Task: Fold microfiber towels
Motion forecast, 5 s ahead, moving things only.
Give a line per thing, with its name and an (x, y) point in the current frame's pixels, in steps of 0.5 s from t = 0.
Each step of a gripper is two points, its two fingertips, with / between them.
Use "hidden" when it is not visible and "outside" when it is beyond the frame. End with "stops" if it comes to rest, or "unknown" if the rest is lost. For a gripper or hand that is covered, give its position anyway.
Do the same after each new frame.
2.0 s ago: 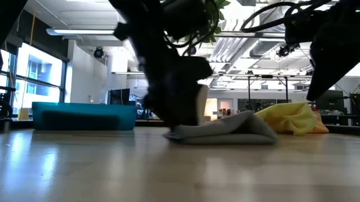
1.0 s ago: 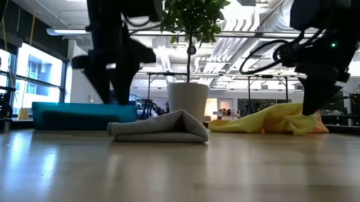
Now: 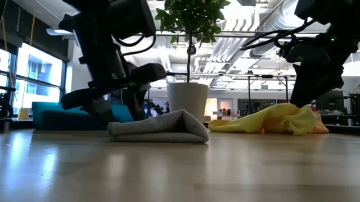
gray microfiber towel: (160, 128) (159, 128) (155, 125) (143, 111) (127, 99) (93, 102) (84, 108) stops
robot's left gripper: (116, 139)/(138, 134) (135, 139)/(142, 138) (141, 121)/(141, 121) (137, 96)/(137, 96) (118, 88)/(118, 88) (88, 94)/(88, 94) (69, 103)/(71, 105) (66, 105)/(74, 111) (83, 79)/(91, 84) (134, 56)/(142, 50) (172, 11)/outside
robot's right gripper: (291, 104)/(297, 107) (289, 104)/(295, 107) (287, 103)/(293, 106) (286, 103)/(293, 106) (284, 102)/(292, 105) (283, 101)/(291, 105) (283, 101)/(291, 105) (281, 99)/(288, 104) (277, 97)/(285, 102) (275, 98)/(283, 100) (274, 111)/(279, 109)

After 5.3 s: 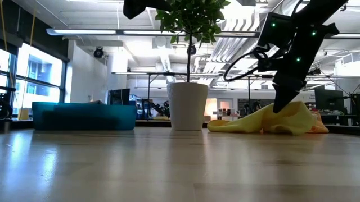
yellow microfiber towel: (272, 120) (271, 120) (271, 120) (270, 121) (254, 94) (238, 68) (234, 46) (215, 19) (206, 6) (206, 24) (196, 59)
robot's left gripper: (172, 10)/outside (172, 9)/outside (171, 7)/outside (171, 8)/outside (169, 9)/outside (159, 25)/(163, 12) (168, 28)/(169, 23) (164, 10)/(164, 14) outside/(158, 2) outside outside
robot's right gripper: (274, 113)/(276, 111) (264, 109)/(264, 109) (252, 102)/(254, 102) (265, 120)/(262, 113) (265, 124)/(265, 123) (229, 37)/(229, 37) (218, 7)/(218, 7) outside outside outside (222, 24)/(223, 32)

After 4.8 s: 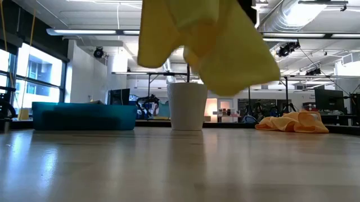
yellow microfiber towel: (207, 38) (179, 90) (170, 94) (161, 98) (164, 95) (171, 95) (173, 94) (170, 90) (171, 90) (171, 92) (172, 94)
robot's left gripper: outside (174, 4)/(174, 4) (157, 45)/(157, 45) (147, 50)/(147, 50) (166, 41)/(166, 41) (172, 42)/(172, 42) (170, 38)/(170, 38) (170, 33)/(170, 33) (171, 36)/(171, 36) (168, 41)/(168, 41) (169, 43)/(169, 43)
robot's right gripper: outside/(209, 7) (226, 25)/(226, 32) (233, 72)/(232, 76) (239, 102)/(235, 100) (188, 63)/(190, 65) (164, 20)/(172, 26) (178, 34)/(185, 36) (176, 41)/(182, 43) (175, 22)/(181, 28) (178, 26)/(183, 31) (173, 30)/(180, 35)

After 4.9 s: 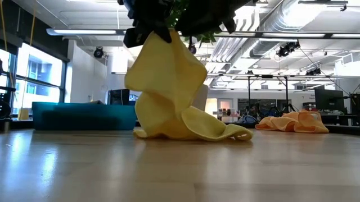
yellow microfiber towel: (172, 94) (172, 94) (173, 94) (174, 89) (176, 84) (175, 85) (179, 96) (196, 102) (206, 96) (208, 93) (208, 93)
robot's left gripper: (169, 43)/(169, 43) (173, 41)/(173, 41) (174, 39)/(174, 39) (178, 28)/(178, 28) (177, 18)/(177, 18) (175, 21)/(175, 21) (174, 44)/(175, 41) (191, 82)/(192, 80) (187, 89)/(188, 87) (185, 85)/(184, 83) (162, 104)/(161, 103)
robot's right gripper: (176, 29)/(182, 34) (177, 33)/(184, 36) (185, 40)/(191, 40) (186, 46)/(192, 46) (191, 55)/(196, 55) (191, 57)/(191, 57) (201, 65)/(201, 65) (223, 59)/(223, 59) (240, 41)/(240, 41) (237, 13)/(237, 13) (238, 13)/(238, 13)

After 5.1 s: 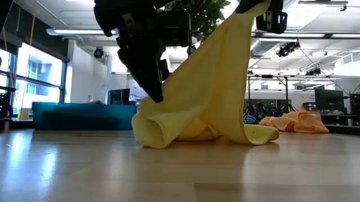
yellow microfiber towel: (208, 93) (208, 94) (199, 90) (188, 79) (197, 71) (192, 66) (189, 63) (196, 61) (193, 62) (189, 68) (185, 74)
robot's left gripper: (161, 104)/(160, 103) (152, 109)/(152, 109) (137, 86)/(137, 86) (121, 39)/(121, 39) (139, 20)/(139, 20) outside outside outside outside (139, 13)/(139, 13) (99, 38)/(99, 38)
robot's right gripper: (239, 15)/(239, 15) (246, 22)/(246, 22) (249, 26)/(249, 26) (246, 23)/(246, 23) (248, 13)/(248, 13) (235, 2)/(235, 2) outside outside outside (245, 24)/(245, 24) (260, 44)/(260, 44)

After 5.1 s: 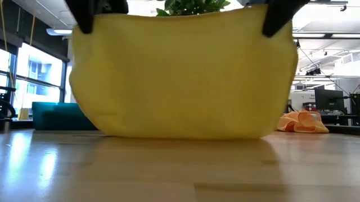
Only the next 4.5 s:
yellow microfiber towel: (184, 76) (182, 98) (180, 116) (179, 123) (177, 126) (174, 127) (166, 130) stops
robot's left gripper: (89, 35)/(89, 35) (91, 35)/(91, 35) (116, 85)/(116, 85) (131, 97)/(131, 97) (134, 99)/(134, 100) (120, 113)/(120, 113) (113, 121)/(112, 122) (98, 101)/(92, 103) (106, 98)/(104, 94) (107, 111)/(105, 110)
robot's right gripper: (264, 39)/(264, 39) (288, 53)/(288, 53) (254, 94)/(253, 94) (244, 119)/(244, 119) (235, 120)/(235, 120) (232, 120)/(232, 119) (238, 122)/(233, 117) (244, 105)/(242, 103) (233, 110)/(238, 115) (226, 126)/(233, 133)

